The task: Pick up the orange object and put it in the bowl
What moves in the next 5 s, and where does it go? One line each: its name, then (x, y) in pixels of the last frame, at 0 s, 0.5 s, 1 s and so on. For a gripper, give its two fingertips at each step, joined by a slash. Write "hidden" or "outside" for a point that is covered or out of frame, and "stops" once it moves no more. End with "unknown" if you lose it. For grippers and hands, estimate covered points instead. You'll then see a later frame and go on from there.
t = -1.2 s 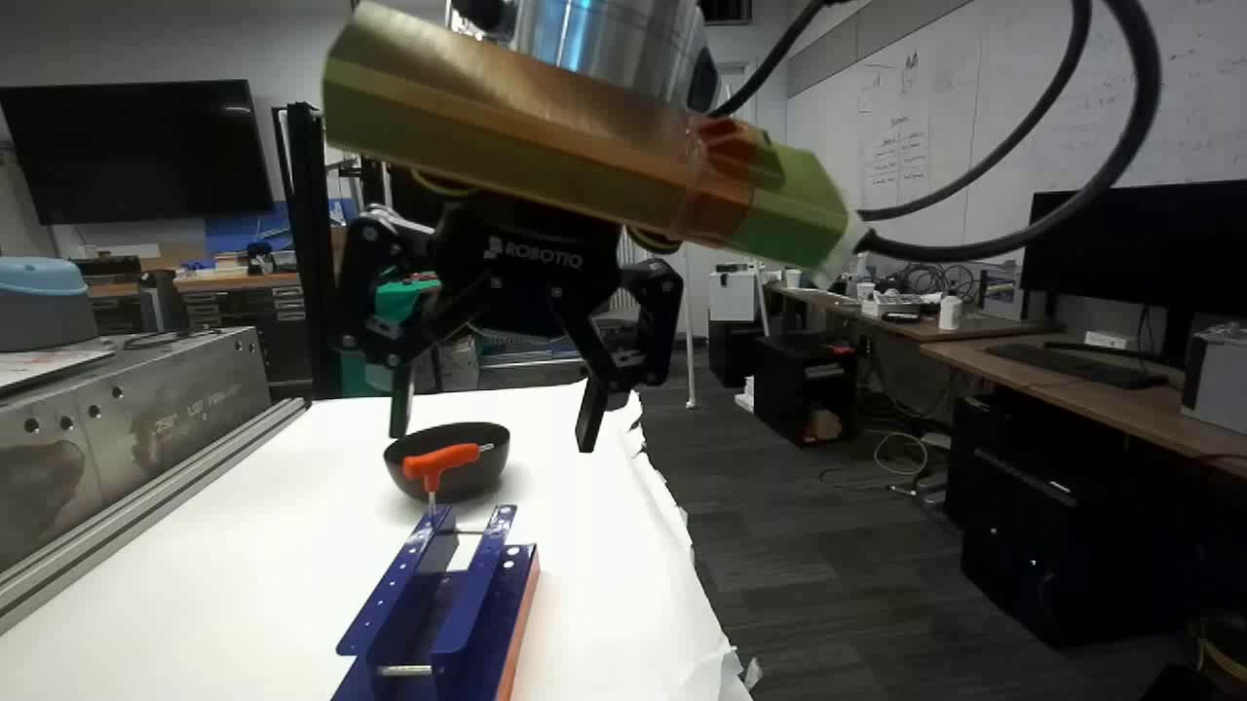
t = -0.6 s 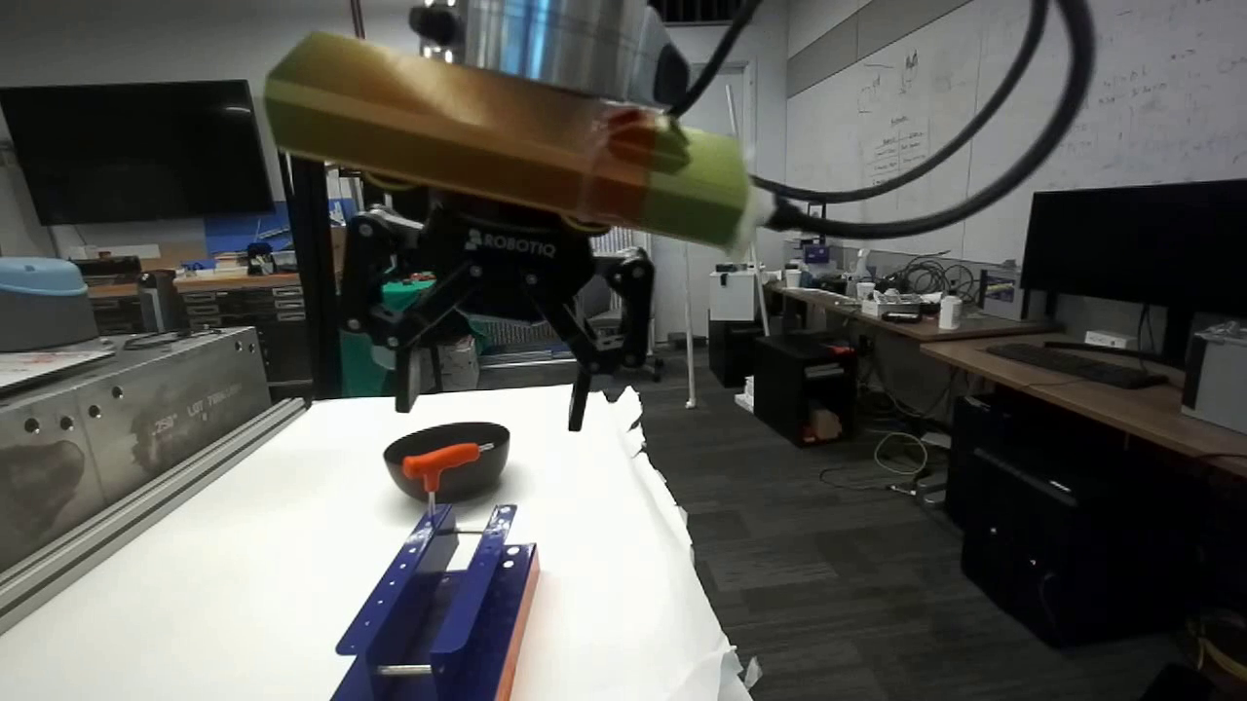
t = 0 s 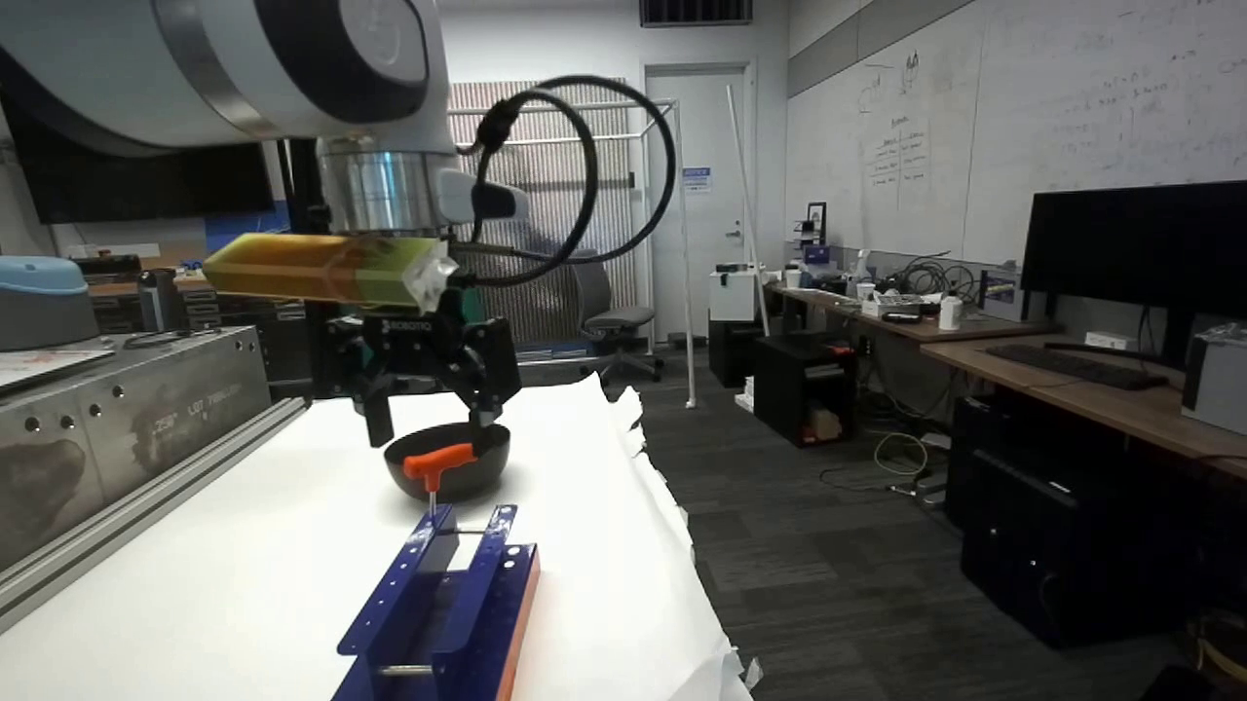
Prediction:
orange T-handle hex key: (436, 473) (440, 472) (444, 472) (445, 471) (442, 471) (440, 461) (427, 409) (413, 357) (407, 357) (406, 403) (416, 439)
gripper: (480, 454)/(386, 446) (485, 485)/(407, 478) (458, 468)/(385, 457) (459, 454)/(383, 446) (489, 463)/(418, 456) (482, 480)/(443, 473) (467, 461)/(452, 458) (429, 353)/(411, 352) (453, 322)/(437, 319) (426, 394)/(412, 388) (427, 427)/(414, 421)

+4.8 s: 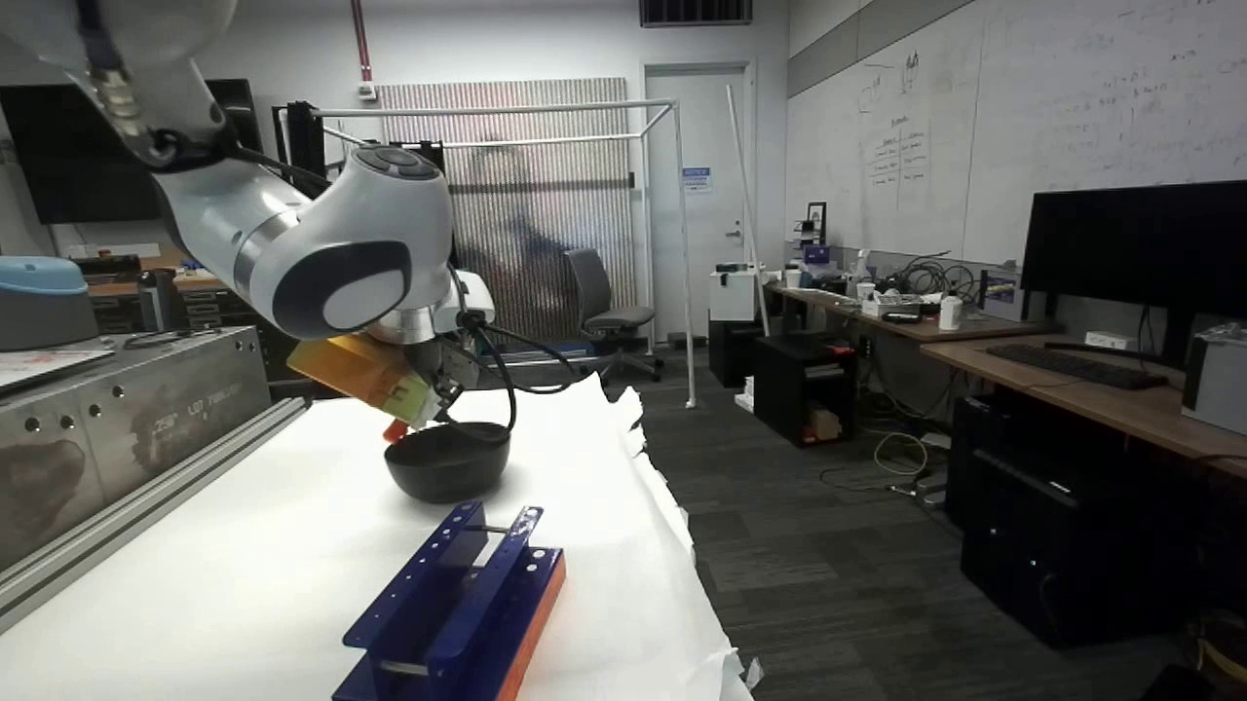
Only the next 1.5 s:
orange T-handle hex key: (405, 430) (431, 452) (437, 455) (440, 467)
gripper: (416, 426)/(403, 420) (454, 430)/(425, 418) (470, 433)/(409, 408) (442, 377)/(368, 356)

